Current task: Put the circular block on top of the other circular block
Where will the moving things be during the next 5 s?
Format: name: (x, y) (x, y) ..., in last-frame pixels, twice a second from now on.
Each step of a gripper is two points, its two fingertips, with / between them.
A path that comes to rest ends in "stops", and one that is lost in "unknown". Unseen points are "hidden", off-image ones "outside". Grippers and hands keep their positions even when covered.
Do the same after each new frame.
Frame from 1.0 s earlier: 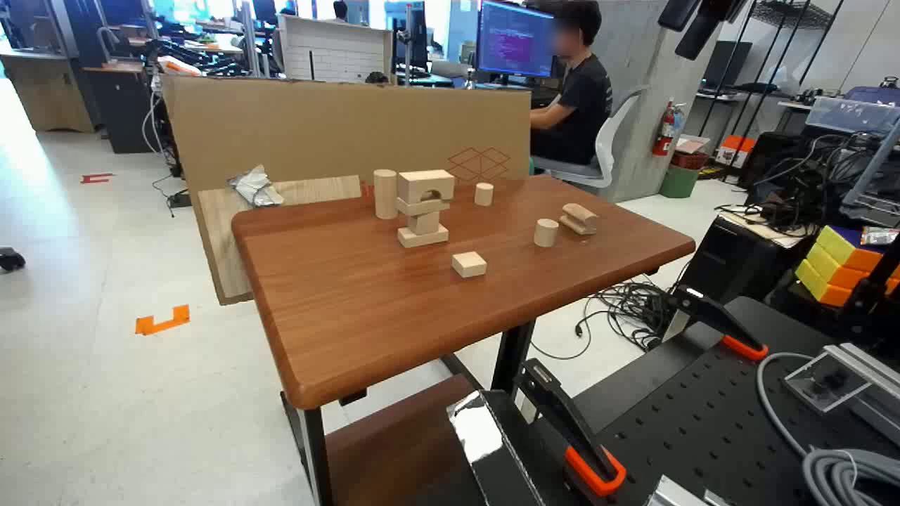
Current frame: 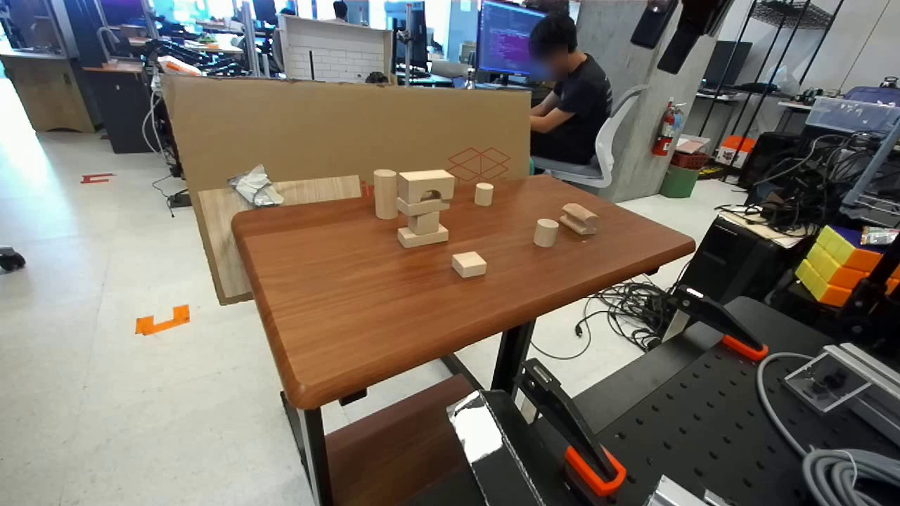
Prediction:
short wooden cylinder block: (484, 194) (484, 194) (484, 194) (484, 194) (484, 194) (484, 194) (484, 194) (485, 193) (491, 184) (520, 167) (565, 176)
gripper: (667, 71)/(645, 49) (612, 88)/(576, 72) (581, 100)/(538, 89) (549, 122)/(503, 117) (537, 152)/(490, 152) (521, 174)/(475, 177) (514, 183)/(469, 189) (500, 191)/(478, 195) (497, 184)/(483, 187) (529, 154)/(515, 156) (583, 171)/(569, 175)

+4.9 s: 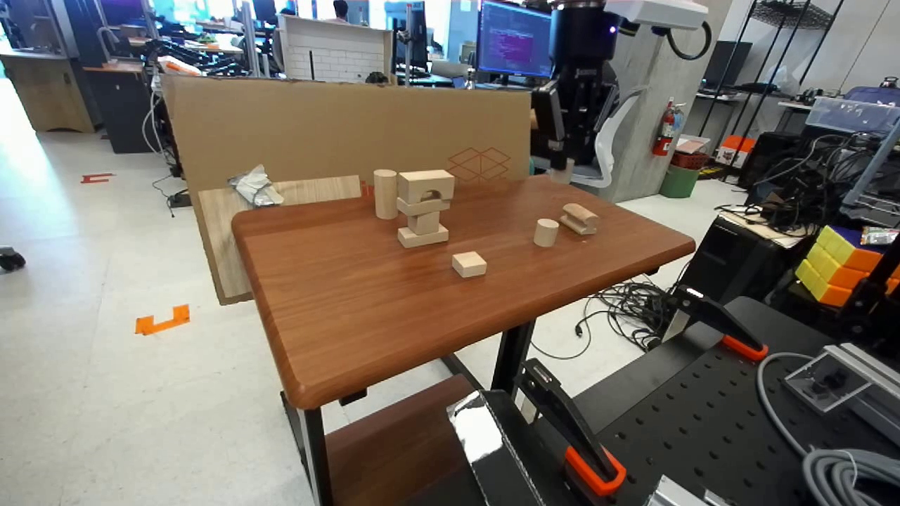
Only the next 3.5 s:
short wooden cylinder block: (561, 171) (576, 189) (564, 191) (558, 200) (551, 209) stops
gripper: (573, 165)/(560, 169) (589, 182)/(576, 187) (576, 184)/(563, 189) (572, 191)/(559, 196) (563, 202)/(550, 208) (559, 204)/(545, 209) (557, 206)/(544, 212) (564, 198)/(536, 209)

